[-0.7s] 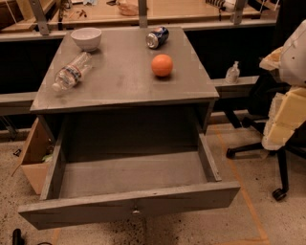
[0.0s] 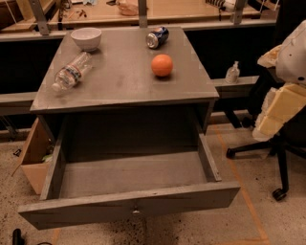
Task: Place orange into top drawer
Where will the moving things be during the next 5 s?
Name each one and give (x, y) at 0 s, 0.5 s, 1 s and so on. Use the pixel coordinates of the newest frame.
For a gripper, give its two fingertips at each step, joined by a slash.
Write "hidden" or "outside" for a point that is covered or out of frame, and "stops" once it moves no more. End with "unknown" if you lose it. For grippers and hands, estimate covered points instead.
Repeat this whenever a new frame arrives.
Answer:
robot gripper: (256, 137)/(259, 62) (235, 120)/(244, 58) (213, 102)/(230, 54) (198, 91)/(219, 51) (188, 87)/(210, 48) (175, 81)/(197, 44) (163, 79)/(184, 44) (153, 78)/(174, 45) (148, 76)/(166, 50) (150, 73)/(160, 56) (156, 77)/(165, 58)

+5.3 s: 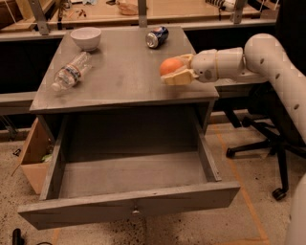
orange: (172, 70) (176, 79) (174, 83) (169, 95) (159, 120) (150, 143) (144, 158) (144, 162) (148, 168) (151, 167) (151, 167)
robot gripper: (162, 80)/(170, 59) (166, 90)/(173, 67) (164, 95)/(171, 72) (159, 108)/(166, 84) (150, 133)/(156, 109) (143, 156)/(147, 131) (137, 173)/(140, 146) (137, 177)/(140, 150) (140, 187)/(144, 140) (146, 167)/(150, 136) (157, 131)/(159, 125)

